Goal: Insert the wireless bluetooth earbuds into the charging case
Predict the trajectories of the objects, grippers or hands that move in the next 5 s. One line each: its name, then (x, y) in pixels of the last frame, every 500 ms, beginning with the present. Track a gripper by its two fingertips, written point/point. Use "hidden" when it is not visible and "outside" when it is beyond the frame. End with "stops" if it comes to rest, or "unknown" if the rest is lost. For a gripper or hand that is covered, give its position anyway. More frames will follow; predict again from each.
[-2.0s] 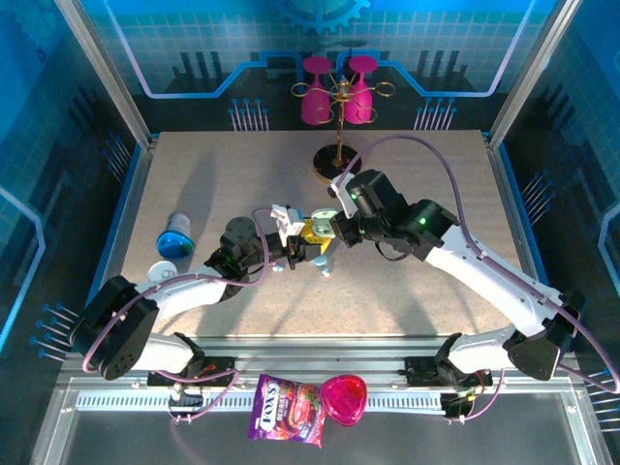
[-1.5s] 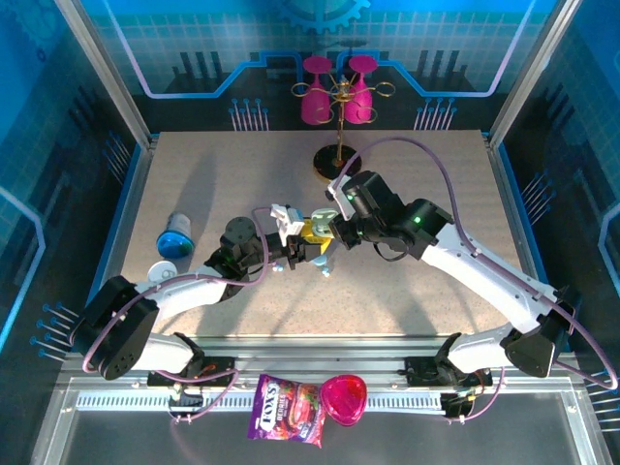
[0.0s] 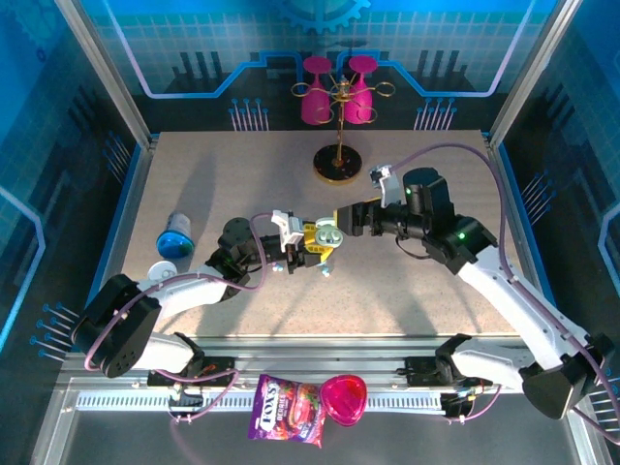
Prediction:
pale green charging case: (328, 233) (328, 235) (328, 232) (328, 228) (341, 222) (359, 217) (363, 214) stops
robot's left gripper: (329, 235)/(332, 246) (329, 234)/(332, 246) (329, 227)/(332, 238) (329, 224)/(332, 235) (320, 224)/(330, 249) (302, 234)/(321, 259) (301, 234)/(320, 261) (289, 223)/(315, 243) (276, 218)/(304, 234) (263, 223)/(292, 236) (256, 225)/(286, 237)
robot's right gripper: (336, 214)/(359, 208) (336, 220)/(357, 217) (334, 224)/(342, 231) (325, 224)/(326, 227) (345, 218)/(347, 221) (356, 212)/(361, 216) (356, 207)/(366, 215) (358, 203)/(384, 211) (325, 229)/(352, 218) (310, 259)/(329, 244) (305, 262)/(322, 248)

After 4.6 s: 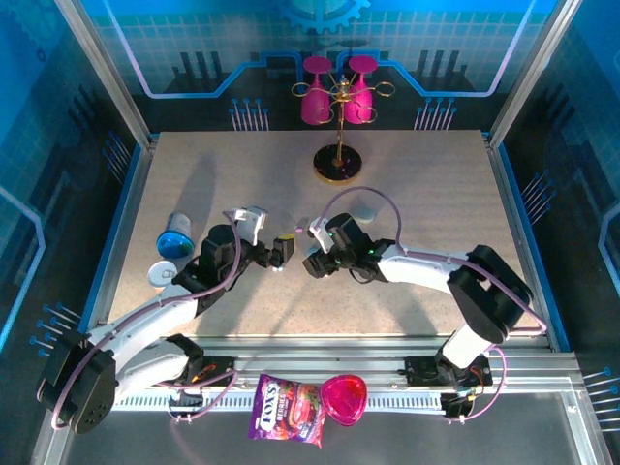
robot's left gripper: (262, 224)/(291, 236) (255, 226)/(286, 238) (256, 227)/(286, 239) (256, 227)/(286, 239) (257, 229)/(287, 240) (258, 229)/(288, 241) (266, 226)/(293, 241) (302, 231)/(314, 263) (323, 249)/(321, 279) (324, 254)/(322, 274) (325, 255)/(323, 272)
robot's right gripper: (308, 261)/(325, 247) (306, 262)/(323, 248) (310, 261)/(326, 249) (315, 263)/(328, 253) (318, 265)/(331, 254) (323, 262)/(330, 256) (326, 260)/(333, 254) (339, 255)/(345, 248) (331, 265)/(334, 256) (330, 269)/(332, 260) (330, 270)/(332, 261)

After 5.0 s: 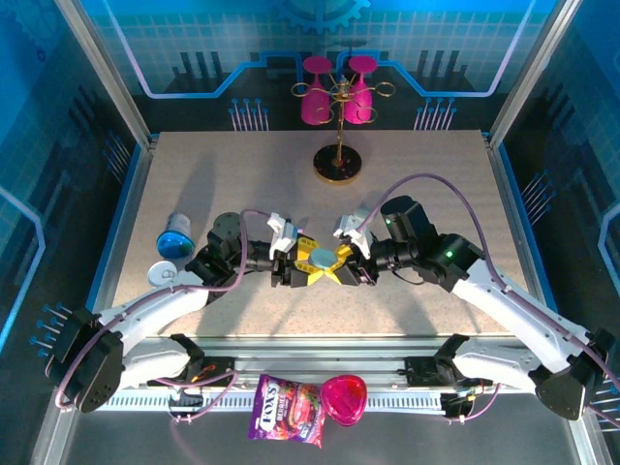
robot's right gripper: (330, 270)/(332, 261) (329, 273)/(334, 258) (330, 270)/(339, 246) (332, 262)/(343, 239) (338, 246)/(353, 225) (341, 240)/(358, 220) (336, 246)/(346, 230) (338, 244)/(338, 243) (338, 244)/(338, 243) (338, 241)/(338, 241) (336, 239)/(336, 239)

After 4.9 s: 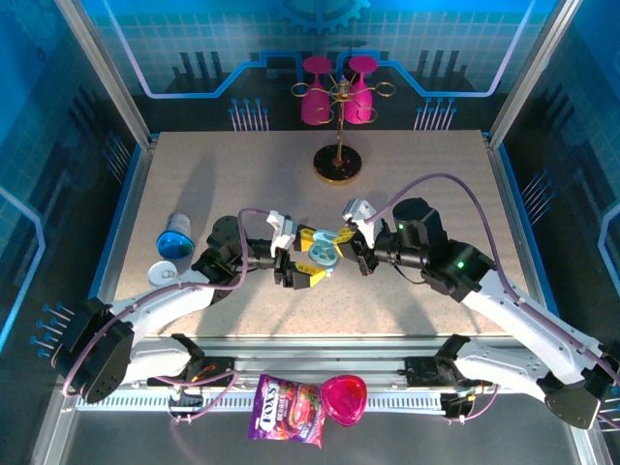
light blue charging case: (324, 249) (325, 249) (325, 249) (323, 243) (315, 234) (312, 233) (312, 233) (311, 234) (310, 234) stops
robot's left gripper: (328, 245)/(326, 271) (327, 250)/(325, 268) (327, 252)/(326, 265) (323, 246)/(323, 257) (317, 236)/(317, 248) (315, 236)/(315, 248) (314, 237)/(315, 249) (314, 238)/(315, 249) (312, 237)/(312, 249) stops
robot's right gripper: (335, 239)/(336, 239) (335, 240)/(336, 240) (335, 241)/(336, 239) (339, 247)/(355, 220) (361, 228)/(381, 222) (333, 264)/(351, 265) (319, 266)/(334, 268) (312, 261)/(325, 262) (316, 260)/(328, 256) (323, 267)/(329, 262) (324, 269)/(329, 264)

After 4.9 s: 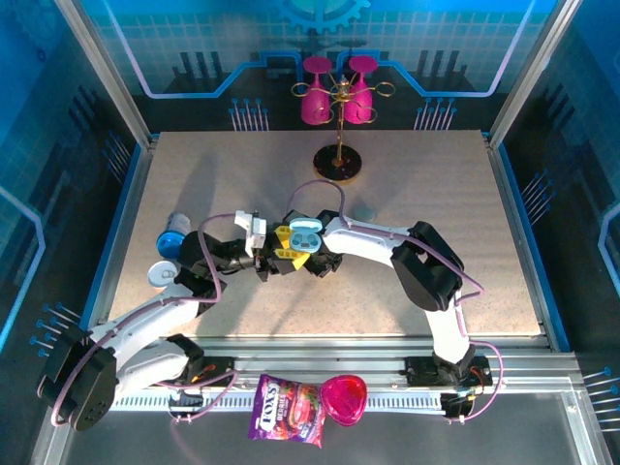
light blue charging case: (305, 235) (305, 236) (307, 236) (308, 235) (311, 234) (314, 234) stops
light blue earbud: hidden hidden hidden hidden hidden hidden (348, 244) (325, 237) stops
robot's right gripper: (324, 269)/(329, 264) (324, 271)/(329, 266) (324, 269)/(328, 266) (331, 261)/(336, 258) (349, 242)/(353, 242) (355, 244)/(357, 244) (348, 240)/(349, 241) (327, 231)/(327, 231) (326, 235)/(327, 235) (323, 235)/(329, 234) (334, 236)/(344, 230)

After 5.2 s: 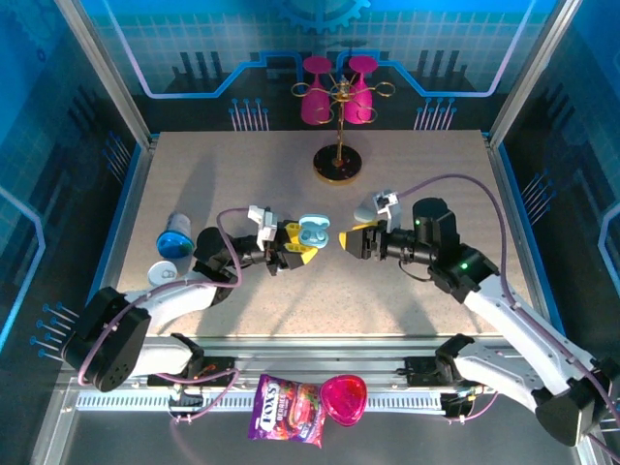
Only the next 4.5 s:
robot's right gripper: (342, 236)/(353, 231) (323, 255)/(337, 256) (273, 257)/(284, 256) (260, 277)/(272, 274) (268, 271)/(281, 269) (269, 267)/(283, 264) (277, 258)/(285, 255) (277, 255)/(288, 252) (281, 257)/(289, 253) (293, 261)/(300, 257)

